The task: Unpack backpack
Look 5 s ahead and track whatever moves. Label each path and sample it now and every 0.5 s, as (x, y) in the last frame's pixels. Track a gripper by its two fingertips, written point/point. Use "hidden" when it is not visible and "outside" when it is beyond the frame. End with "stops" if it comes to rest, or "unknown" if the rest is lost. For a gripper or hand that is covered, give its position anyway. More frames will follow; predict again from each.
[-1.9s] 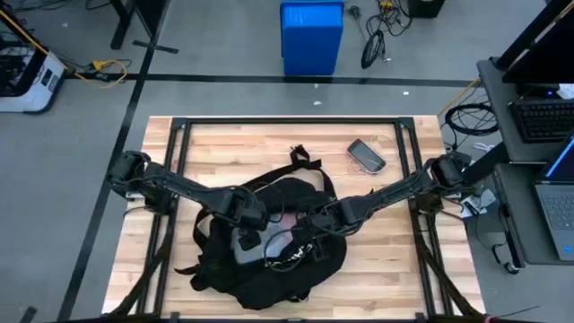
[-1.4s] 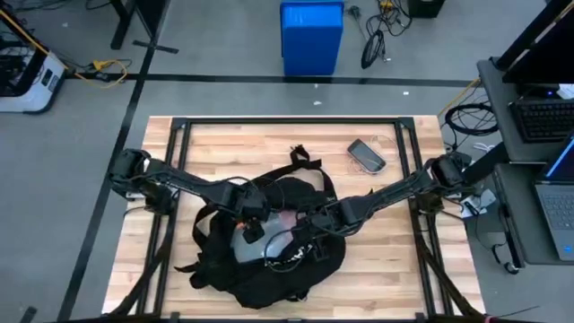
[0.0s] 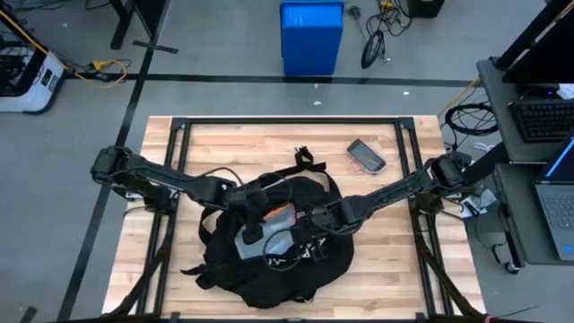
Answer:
black backpack: (276, 240) (274, 232) (274, 230) stops
translucent zipper pouch with orange trim: (278, 227) (277, 221) (276, 220) (276, 220) (277, 220) (278, 221) (280, 223) (282, 225) (284, 212) (297, 194) (315, 194)
left gripper: (248, 240)/(255, 237) (239, 240)/(245, 238) (234, 243)/(240, 240) (230, 246)/(236, 244) (230, 248)/(235, 245) (234, 247)/(239, 244) (239, 244)/(244, 241) (240, 241)/(246, 238) (243, 239)/(247, 236) (246, 237)/(249, 233) (246, 233)/(250, 229)
right gripper: (289, 245)/(287, 240) (292, 231)/(290, 226) (290, 225)/(289, 220) (288, 222)/(286, 215) (285, 217)/(284, 208) (284, 214)/(282, 203) (285, 216)/(283, 207) (290, 216)/(288, 211) (297, 204)/(296, 199) (314, 188)/(314, 184) (332, 190)/(331, 187)

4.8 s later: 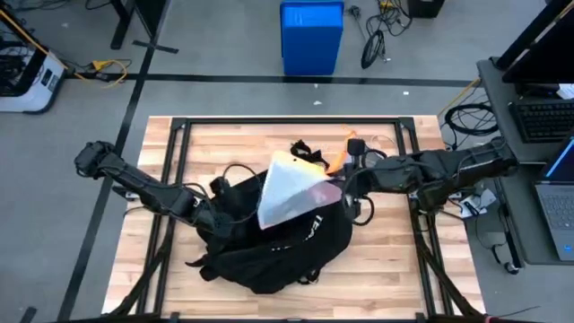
black backpack: (277, 227) (277, 227) (277, 227) (277, 227) (273, 222) (265, 211) (258, 201) (256, 199) (256, 199) (255, 199) (251, 196)
translucent zipper pouch with orange trim: (309, 187) (324, 206) (339, 221) (352, 229) (357, 237) (353, 241) (349, 243) (342, 238) (331, 243) (325, 247) (307, 232)
left gripper: (246, 236)/(249, 231) (247, 228)/(250, 224) (258, 230)/(260, 225) (280, 246)/(284, 239) (290, 250)/(293, 245) (282, 240)/(285, 235) (277, 232)/(279, 228) (280, 232)/(283, 228) (283, 236)/(287, 228) (281, 250)/(284, 237) (279, 248)/(282, 233)
right gripper: (327, 183)/(326, 179) (338, 202)/(337, 199) (350, 216)/(350, 214) (362, 227)/(362, 224) (364, 236)/(364, 233) (356, 240)/(356, 237) (349, 242)/(349, 238) (342, 237)/(342, 233) (329, 240)/(329, 237) (317, 240)/(316, 237) (301, 227)/(300, 223)

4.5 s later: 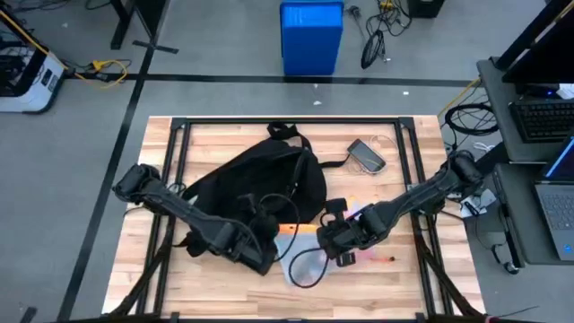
black backpack: (255, 199) (251, 196) (246, 192) stops
translucent zipper pouch with orange trim: (325, 247) (307, 232) (290, 218) (282, 212) (288, 220) (291, 224) stops
left gripper: (281, 250)/(284, 237) (279, 248)/(282, 233) (278, 246)/(279, 230) (276, 244)/(276, 227) (273, 241)/(275, 225) (274, 240)/(275, 224) (278, 242)/(280, 227) (283, 243)/(285, 229) (288, 239)/(287, 226) (291, 234)/(287, 222) (291, 234)/(286, 222)
right gripper: (317, 240)/(316, 237) (301, 227)/(300, 223) (286, 213)/(284, 209) (282, 210)/(280, 204) (297, 223)/(295, 214) (313, 233)/(311, 222) (331, 236)/(330, 226) (348, 238)/(350, 230) (350, 236)/(352, 228) (343, 233)/(344, 223) (339, 230)/(341, 218)

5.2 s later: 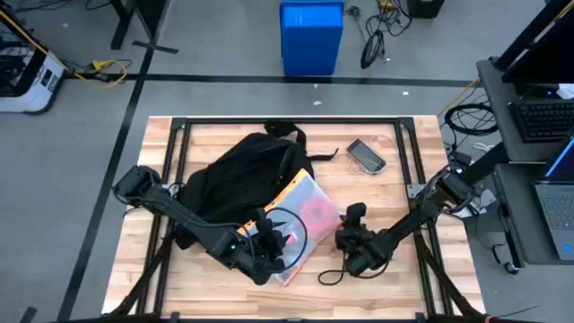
translucent zipper pouch with orange trim: (292, 225) (278, 236) (273, 232) (274, 233) (277, 232) (286, 238) (287, 246) (287, 248) (286, 245) stops
left gripper: (291, 234)/(286, 222) (293, 244)/(290, 231) (294, 272)/(294, 256) (300, 282)/(298, 263) (298, 245)/(295, 229) (295, 234)/(286, 224) (296, 237)/(289, 225) (297, 245)/(288, 232) (296, 256)/(285, 244) stops
right gripper: (337, 228)/(340, 216) (322, 240)/(323, 236) (302, 230)/(303, 226) (298, 220)/(298, 217) (298, 222)/(299, 219) (302, 238)/(303, 234) (300, 248)/(300, 244) (297, 251)/(297, 247) (292, 249)/(292, 245) stops

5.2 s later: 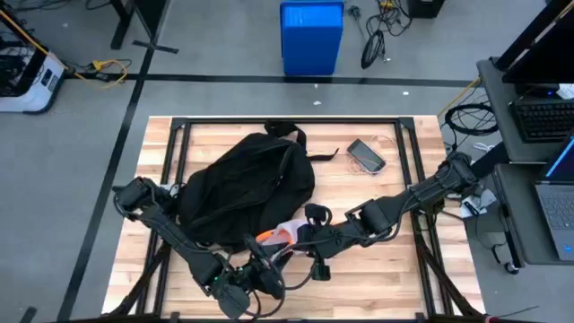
translucent zipper pouch with orange trim: (286, 242) (286, 242) (284, 241) (294, 245) (301, 250) (302, 259) (297, 269) (295, 292) (298, 292) (305, 277) (310, 269)
left gripper: (292, 252)/(289, 245) (290, 248)/(288, 245) (288, 249)/(286, 246) (285, 247)/(283, 244) (280, 249)/(278, 246) (273, 257)/(271, 255) (260, 270)/(258, 268) (249, 286)/(247, 283) (248, 285)/(247, 283) (255, 271)/(254, 268) (260, 260)/(258, 257)
right gripper: (289, 247)/(289, 243) (289, 247)/(289, 243) (288, 249)/(288, 245) (297, 260)/(297, 257) (306, 274)/(306, 270) (314, 288)/(314, 285) (321, 298)/(321, 295) (334, 307)/(334, 304) (344, 300)/(345, 297) (352, 286)/(353, 283) (356, 279)/(357, 276)

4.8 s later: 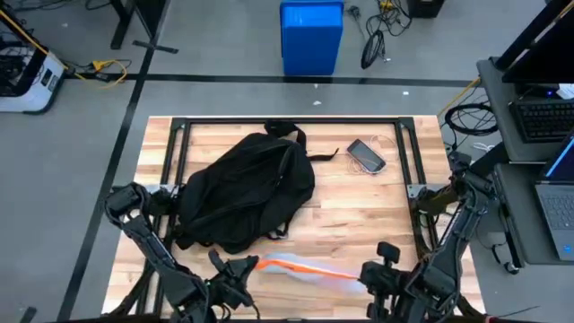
translucent zipper pouch with orange trim: (309, 272) (310, 266) (310, 263) (310, 264) (307, 258) (301, 252) stops
left gripper: (259, 259)/(257, 257) (260, 260)/(258, 257) (265, 259)/(260, 250) (268, 273)/(265, 259) (294, 270)/(293, 256) (301, 267)/(300, 253) (301, 261)/(300, 247) (299, 252)/(300, 241) (297, 244)/(300, 235) (298, 238)/(303, 230) (300, 234)/(305, 226)
right gripper: (357, 280)/(358, 277) (355, 277)/(356, 275) (349, 271)/(350, 268) (344, 266)/(345, 264) (335, 257)/(336, 254) (327, 245)/(328, 243) (323, 243)/(324, 240) (322, 248)/(323, 243) (323, 250)/(324, 241) (321, 267)/(321, 255) (314, 281)/(314, 269)

